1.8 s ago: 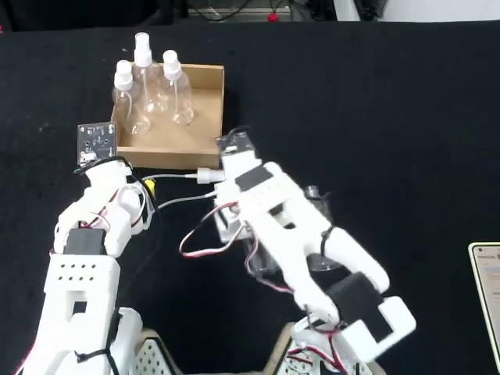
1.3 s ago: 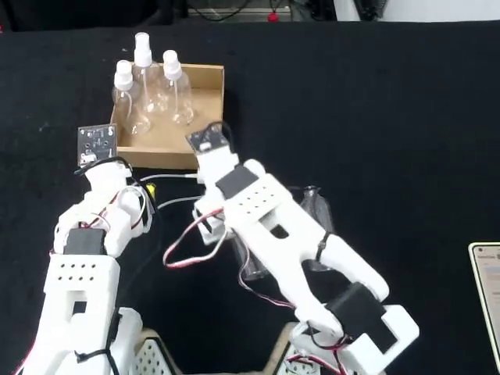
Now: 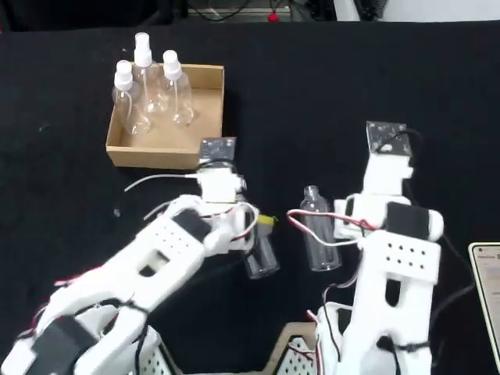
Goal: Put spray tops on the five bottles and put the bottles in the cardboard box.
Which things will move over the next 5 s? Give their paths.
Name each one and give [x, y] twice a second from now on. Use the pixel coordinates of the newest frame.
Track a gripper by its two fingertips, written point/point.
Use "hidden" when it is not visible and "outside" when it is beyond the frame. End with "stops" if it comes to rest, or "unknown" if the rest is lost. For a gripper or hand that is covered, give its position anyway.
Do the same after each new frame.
clear plastic bottle: [252, 237] [247, 238] [202, 246] [157, 254] [143, 265] [145, 273] [153, 277] [160, 280] [160, 281] [157, 281] [157, 275]
left gripper: [230, 219]/[275, 220] [234, 217]/[266, 215] [194, 223]/[222, 226] [154, 229]/[178, 238] [139, 244]/[166, 260] [139, 251]/[167, 264] [145, 252]/[177, 263] [153, 254]/[189, 265] [155, 255]/[191, 266] [153, 254]/[187, 264] [148, 251]/[187, 259]
right gripper: [352, 205]/[375, 206] [350, 213]/[372, 214] [332, 210]/[353, 210] [314, 208]/[335, 206] [307, 214]/[326, 209] stops

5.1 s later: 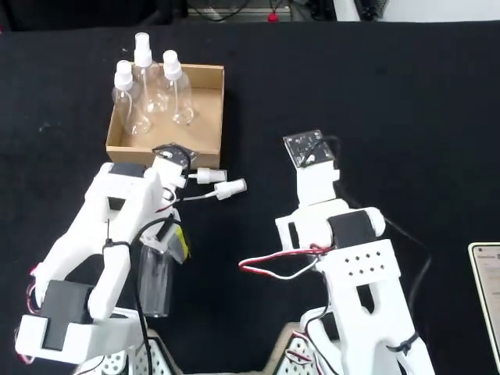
clear plastic bottle: [157, 274] [155, 280] [153, 280] [144, 277] [141, 275] [139, 274] [137, 274] [136, 274] [132, 249] [134, 242] [135, 242]
left gripper: [147, 250]/[187, 258] [144, 254]/[183, 264] [142, 253]/[182, 260] [140, 244]/[172, 248] [142, 222]/[177, 230] [134, 245]/[173, 259] [131, 255]/[172, 271] [132, 256]/[166, 271] [127, 225]/[157, 233] [125, 221]/[162, 224] [124, 222]/[163, 225]
right gripper: [305, 217]/[323, 212] [305, 217]/[323, 212] [305, 217]/[323, 212] [305, 217]/[323, 212] [305, 217]/[323, 212] [305, 217]/[323, 212] [305, 217]/[323, 212] [305, 217]/[323, 212] [284, 202]/[303, 198] [251, 196]/[272, 200] [231, 188]/[253, 197]

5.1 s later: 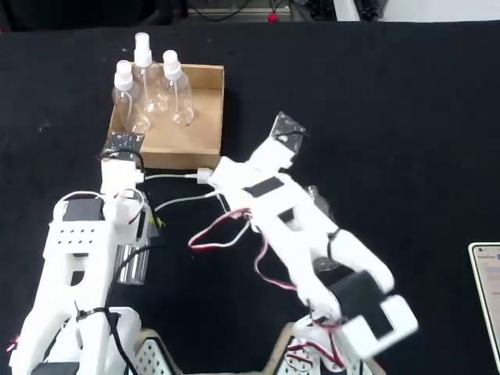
clear plastic bottle: [135, 243] [135, 243] [135, 243] [135, 243] [135, 243] [135, 243] [135, 243] [135, 243] [133, 229] [144, 214] [154, 205]
white spray top with tube: [208, 195] [212, 207] [228, 229] [238, 239] [238, 240] [237, 240] [237, 240] [238, 240] [240, 207] [254, 160] [261, 135]
left gripper: [124, 222]/[163, 225] [124, 223]/[164, 226] [124, 223]/[164, 226] [124, 223]/[164, 226] [124, 223]/[164, 226] [124, 223]/[164, 226] [124, 223]/[164, 226] [124, 223]/[164, 226] [122, 206]/[162, 208] [131, 194]/[172, 200] [141, 185]/[182, 193]
right gripper: [228, 186]/[250, 197] [226, 190]/[246, 200] [229, 200]/[249, 204] [231, 210]/[252, 210] [231, 216]/[252, 217] [231, 213]/[252, 214] [231, 210]/[253, 212] [233, 212]/[250, 214] [233, 174]/[250, 176] [247, 125]/[270, 129] [256, 99]/[281, 105]

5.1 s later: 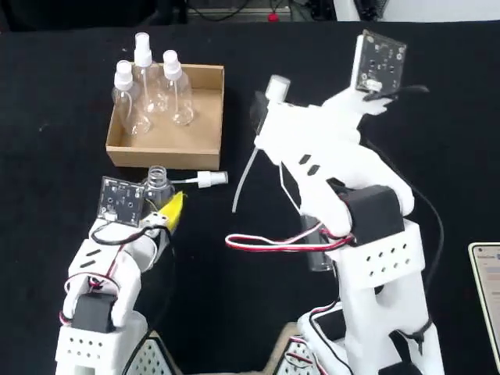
clear plastic bottle: [156, 203] [169, 207] [182, 211] [193, 214] [193, 214] [193, 214] [193, 214] [193, 215] stops
white spray top with tube: [262, 131] [249, 122] [237, 113] [226, 108] [221, 132] [208, 162] [202, 188] [201, 192] [199, 199] stops
left gripper: [143, 183]/[184, 192] [156, 186]/[197, 199] [170, 190]/[210, 206] [180, 193]/[220, 211] [180, 193]/[220, 211] [181, 193]/[221, 211] [181, 193]/[221, 213] [181, 193]/[221, 213] [182, 195]/[220, 215] stops
right gripper: [258, 95]/[283, 102] [245, 85]/[271, 91] [232, 76]/[259, 81] [222, 71]/[249, 74] [215, 95]/[241, 98] [201, 129]/[226, 130] [195, 162]/[222, 160] [193, 171]/[221, 164] [188, 178]/[218, 172] stops

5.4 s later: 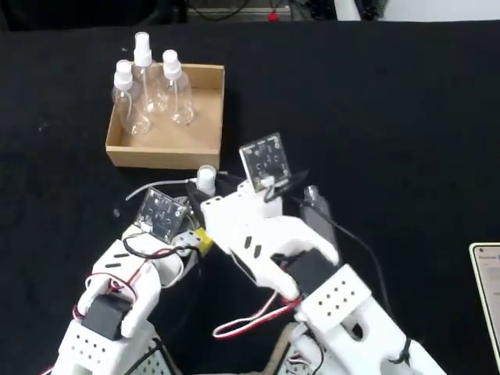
clear plastic bottle: [197, 217] [194, 213] [191, 210] [189, 209] [189, 209] [176, 180] [163, 150] [167, 135] [166, 117] [165, 112] [159, 110]
white spray top with tube: [202, 198] [197, 192] [194, 188] [192, 187] [192, 187] [174, 165] [157, 143] [161, 122] [160, 99] [161, 92] [155, 90]
left gripper: [186, 198]/[223, 218] [181, 193]/[220, 210] [177, 190]/[218, 205] [176, 188]/[217, 203] [175, 187]/[216, 202] [156, 165]/[204, 172] [138, 142]/[192, 141] [145, 120]/[195, 122] [147, 98]/[192, 101] [148, 90]/[190, 92] [142, 89]/[182, 90]
right gripper: [189, 183]/[217, 175] [183, 189]/[215, 175] [180, 192]/[217, 176] [192, 197]/[226, 185] [233, 185]/[257, 193] [255, 185]/[273, 200] [251, 201]/[268, 211] [247, 206]/[263, 216] stops

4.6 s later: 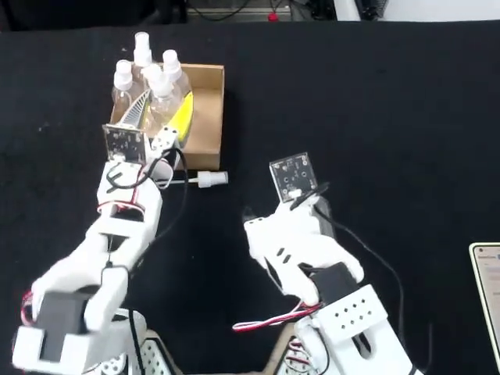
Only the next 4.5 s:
clear plastic bottle: [166, 112] [157, 109] [151, 109] [145, 109] [143, 110] [143, 114] [144, 117] [146, 122] [147, 122] [152, 123]
white spray top with tube: [162, 91] [153, 90] [147, 90] [141, 90] [139, 92] [139, 95] [140, 98] [141, 104] [142, 104] [148, 105]
left gripper: [149, 89]/[191, 91] [141, 89]/[180, 89] [134, 90]/[173, 89] [128, 92]/[166, 90] [126, 94]/[164, 92] [127, 97]/[164, 94] [127, 100]/[165, 97] [129, 109]/[166, 105] [130, 108]/[168, 105] [131, 109]/[175, 109]

